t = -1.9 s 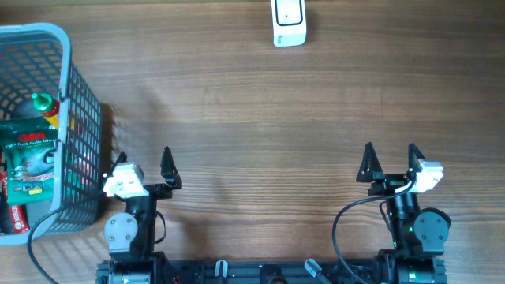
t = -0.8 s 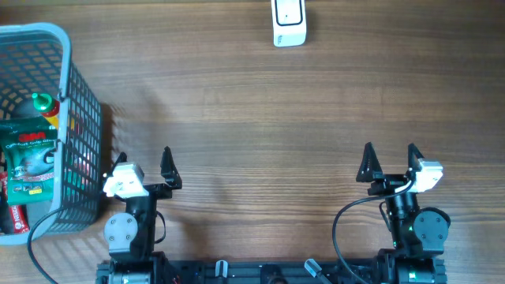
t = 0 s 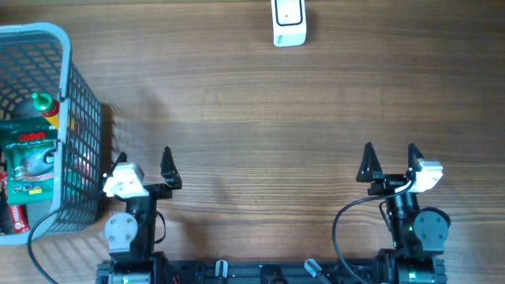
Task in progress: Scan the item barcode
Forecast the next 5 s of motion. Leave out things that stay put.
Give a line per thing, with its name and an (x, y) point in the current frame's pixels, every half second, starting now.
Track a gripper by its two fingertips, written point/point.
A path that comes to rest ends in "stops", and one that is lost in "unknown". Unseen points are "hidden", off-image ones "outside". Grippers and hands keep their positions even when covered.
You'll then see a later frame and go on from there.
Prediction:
robot's left gripper: (125, 153)/(166, 149) (125, 153)/(166, 149) (125, 153)/(166, 149) (121, 151)/(164, 146) (135, 144)/(176, 146) (133, 117)/(175, 121) (142, 50)/(183, 58) (186, 70)/(213, 92) (195, 77)/(218, 102) (131, 62)/(160, 57) (20, 141)/(46, 97)

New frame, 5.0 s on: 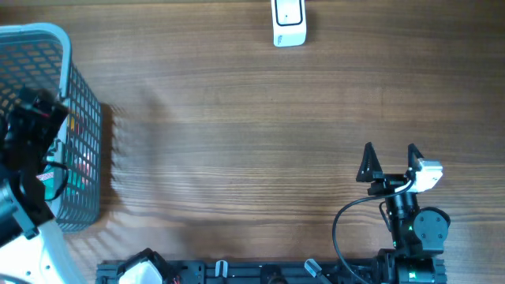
green 3M gloves packet: (28, 160) (28, 160) (28, 160) (27, 150) (24, 140) (57, 118) (113, 86) (190, 77) (243, 99) (277, 117) (287, 126)
robot's left gripper: (20, 141)/(46, 97) outside (11, 194)/(15, 155) (21, 173)/(27, 140) (30, 145)/(30, 145) outside (8, 49)/(8, 48) (207, 67)/(207, 67) (255, 100)/(255, 100) (280, 112)/(280, 112) (280, 126)/(282, 126)

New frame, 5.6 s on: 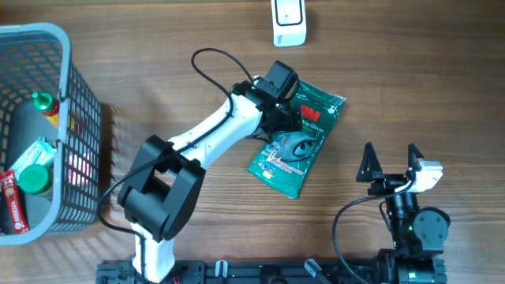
red sauce bottle with green cap: (52, 113) (52, 113) (52, 113) (52, 113) (52, 113) (22, 78) (49, 52) (155, 48) (219, 87) (243, 113) (253, 115)
robot's left gripper: (261, 129)/(296, 124) (170, 40)/(216, 24) outside/(19, 61) (19, 119)/(39, 79) (48, 123)/(62, 95) (27, 108)/(35, 89) outside/(6, 45) (146, 56)/(163, 44) (206, 84)/(223, 78) (234, 105)/(253, 103) (237, 108)/(269, 108)

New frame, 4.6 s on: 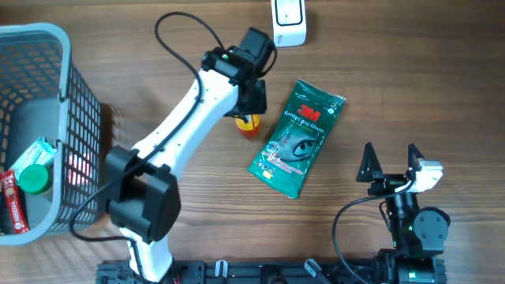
small jar with green lid: (38, 181) (38, 181) hidden (38, 181) (38, 181) (38, 181) (38, 181) (38, 181) (39, 178) (17, 138) (36, 104)
robot's left gripper: (237, 108)/(256, 108) (233, 106)/(272, 107) (127, 17)/outside outside/(10, 87) (4, 194)/outside (23, 198)/(8, 157) (44, 197)/(38, 159) (47, 198)/(42, 162) (44, 196)/(41, 170) (30, 181)/(28, 156) outside

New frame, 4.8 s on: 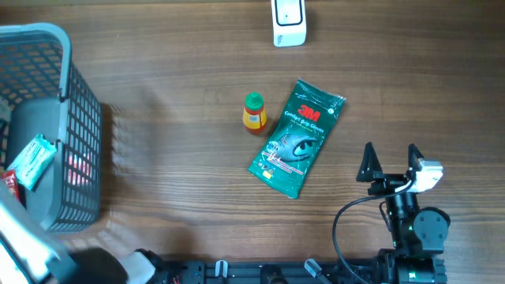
small jar with green lid: (1, 109) (88, 97) (175, 84) (202, 99) (220, 108) stops
robot's left gripper: outside (69, 63)/(80, 36) (154, 89)/(181, 79) (191, 102)/(215, 98) (207, 107)/(235, 103) (166, 46)/(210, 35) (14, 98)/(40, 47) (10, 174)/outside (54, 190)/(50, 154) (72, 191)/(73, 163) (82, 179)/(82, 175)

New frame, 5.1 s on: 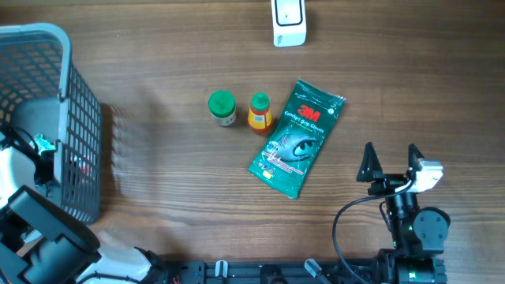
small red and white pack: (78, 168) (123, 135) (169, 101) (230, 130) (224, 129) (229, 131) (224, 136) stops
robot's left gripper: (82, 177)/(82, 177) (16, 133)/(16, 132) (109, 84)/(109, 83) (218, 133)/(218, 132) (211, 132)/(212, 131) (217, 133)/(219, 132) (205, 138)/(230, 126) (158, 104)/(196, 92) outside/(19, 75) outside (36, 177)/(20, 140)

